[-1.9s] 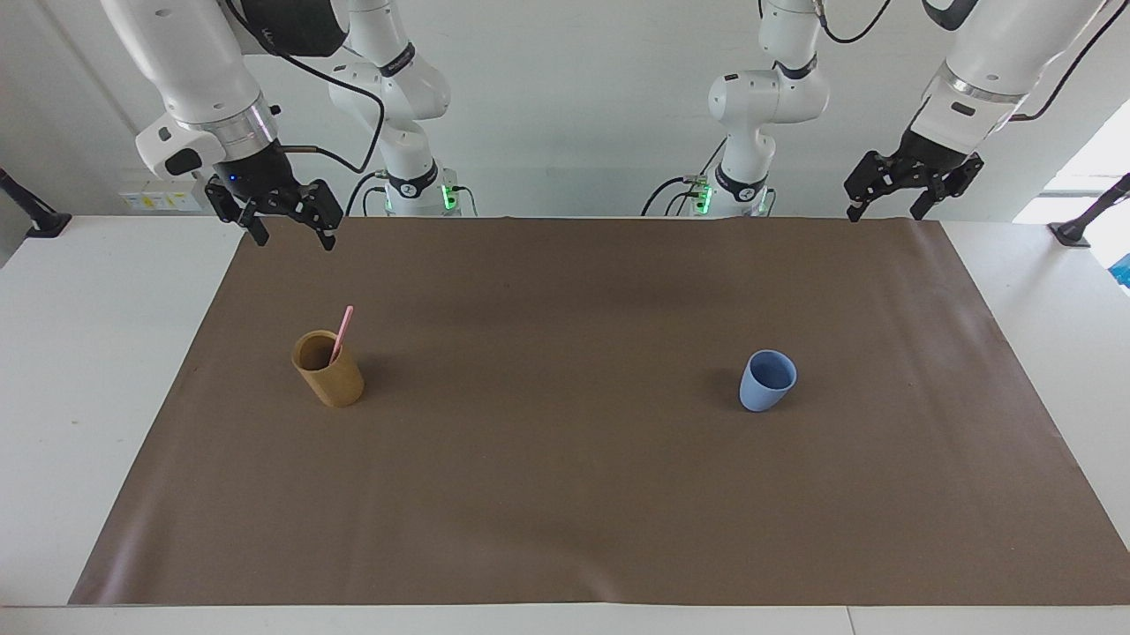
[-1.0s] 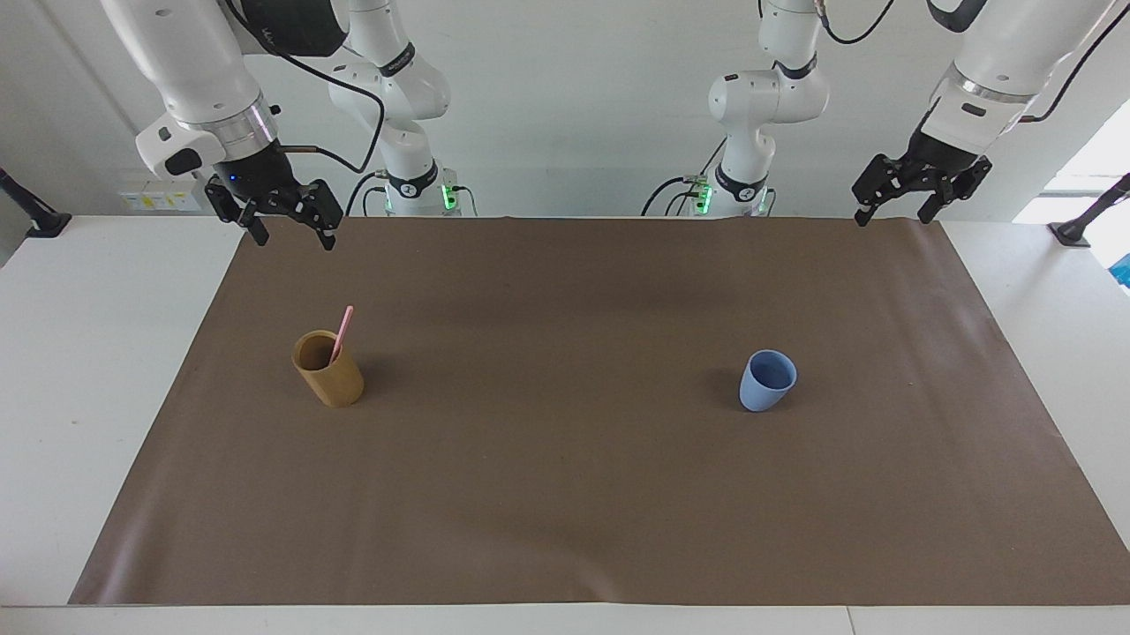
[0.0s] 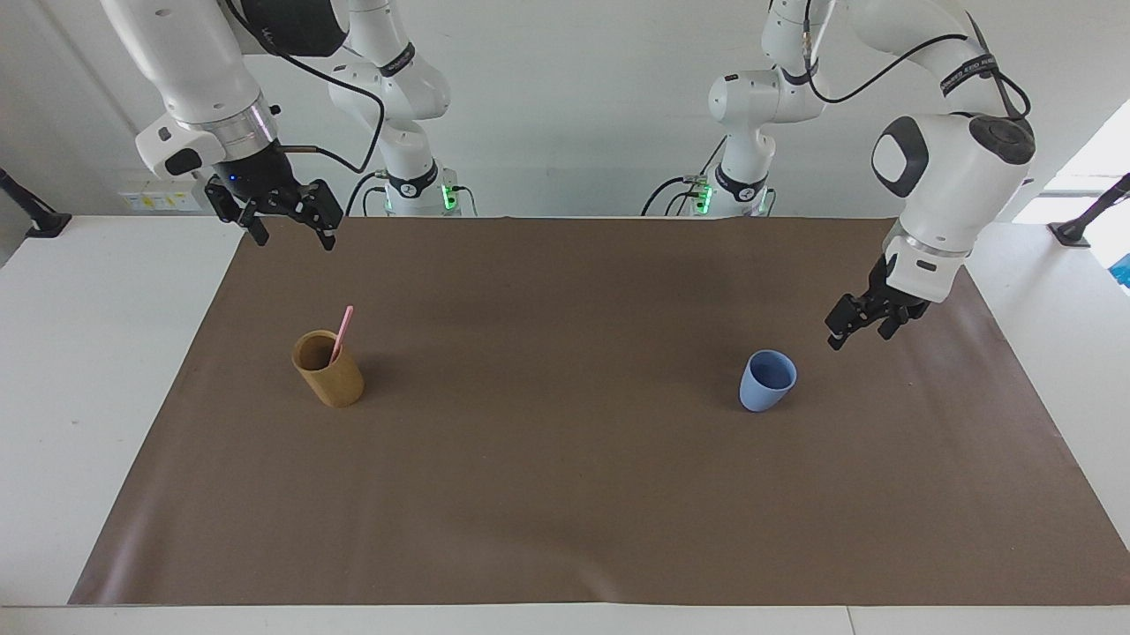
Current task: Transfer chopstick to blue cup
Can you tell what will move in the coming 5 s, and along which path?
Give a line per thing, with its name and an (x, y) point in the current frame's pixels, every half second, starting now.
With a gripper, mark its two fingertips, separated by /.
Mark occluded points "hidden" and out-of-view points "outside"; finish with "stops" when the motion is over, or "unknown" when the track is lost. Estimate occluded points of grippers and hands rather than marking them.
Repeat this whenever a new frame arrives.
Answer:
blue cup: (766, 381) (766, 381) (766, 381) (766, 381) (773, 385) (747, 381) (656, 377) (598, 383) (568, 368) (555, 365) (554, 365)
robot's left gripper: (838, 346)/(885, 336) (800, 380)/(842, 367) (778, 376)/(820, 364) (776, 373)/(811, 363) (795, 376)/(797, 375) (805, 377)/(807, 377) (682, 371)/(684, 370) (618, 377)/(621, 376) (579, 358)/(582, 358) (576, 360)/(578, 360) (568, 368)/(604, 362)

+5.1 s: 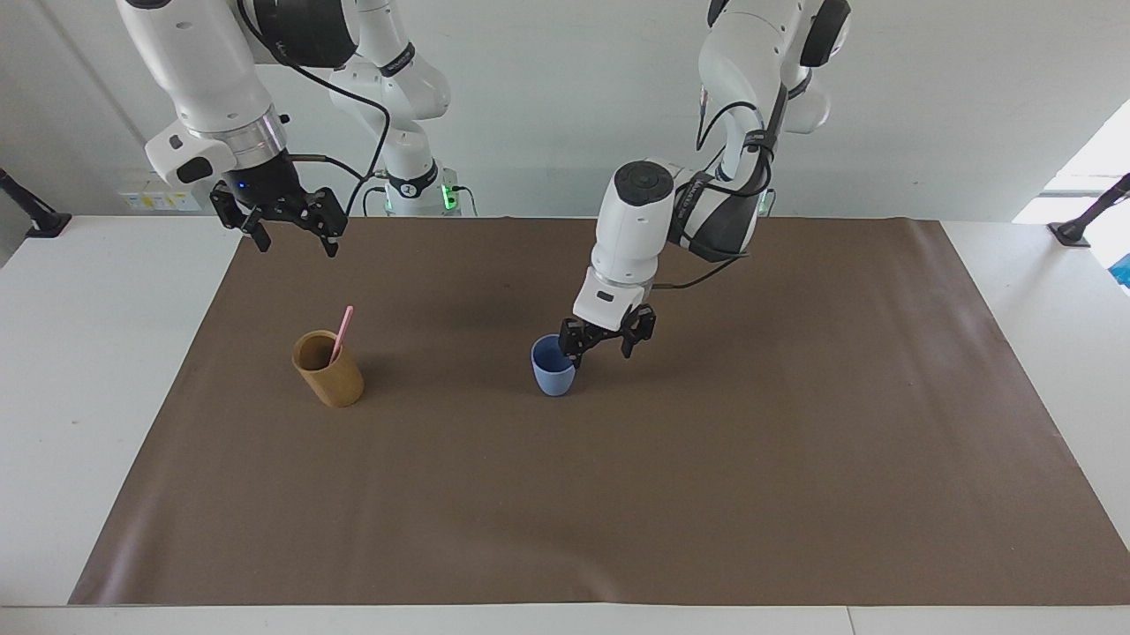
pink chopstick: (337, 347) (337, 347) (337, 347) (337, 347) (331, 337) (332, 307) (381, 288) (465, 288) (530, 295) (547, 310) (547, 332)
robot's left gripper: (578, 367)/(623, 357) (682, 338)/(735, 328) (803, 310)/(861, 306) (868, 270)/(930, 271) (875, 239)/(939, 240) (877, 225)/(940, 225) (873, 212)/(936, 213) stops
robot's right gripper: (269, 247)/(332, 252) (306, 295)/(368, 298) (315, 322)/(372, 322) (332, 318)/(356, 318) (333, 318)/(338, 318) (317, 263)/(323, 264) (364, 251)/(370, 251) (467, 249)/(473, 249) (522, 264)/(527, 263) (542, 277)/(547, 276) (534, 282)/(561, 278)

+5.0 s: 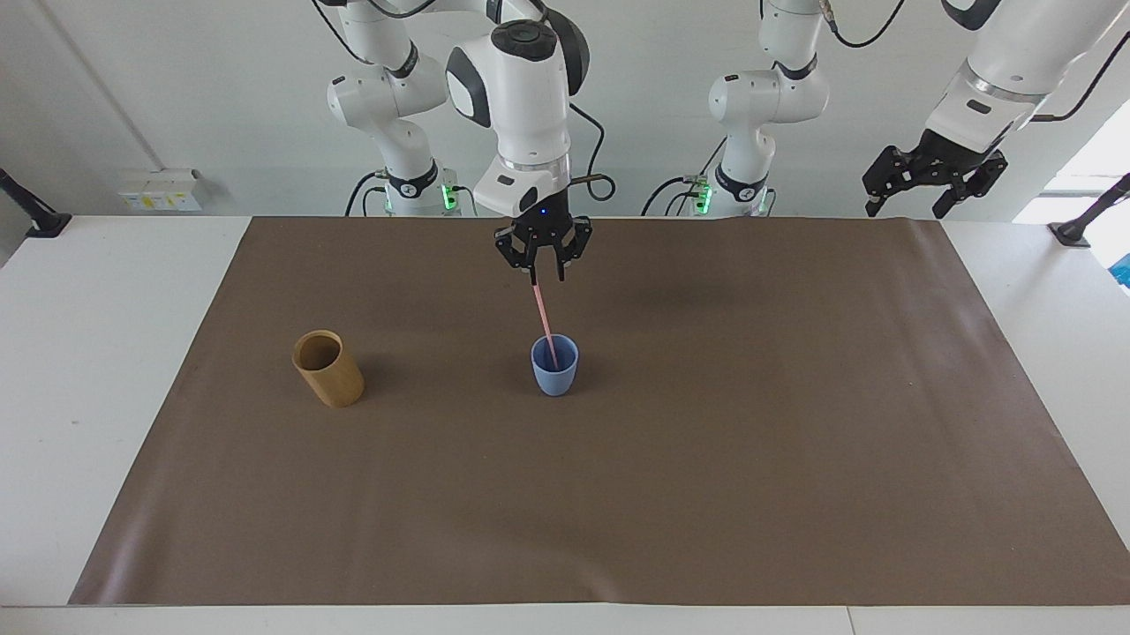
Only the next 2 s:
robot's right gripper: (535, 282)/(559, 278) (467, 264)/(529, 262) (340, 228)/(402, 237) (283, 171)/(346, 182) (283, 181)/(346, 192)

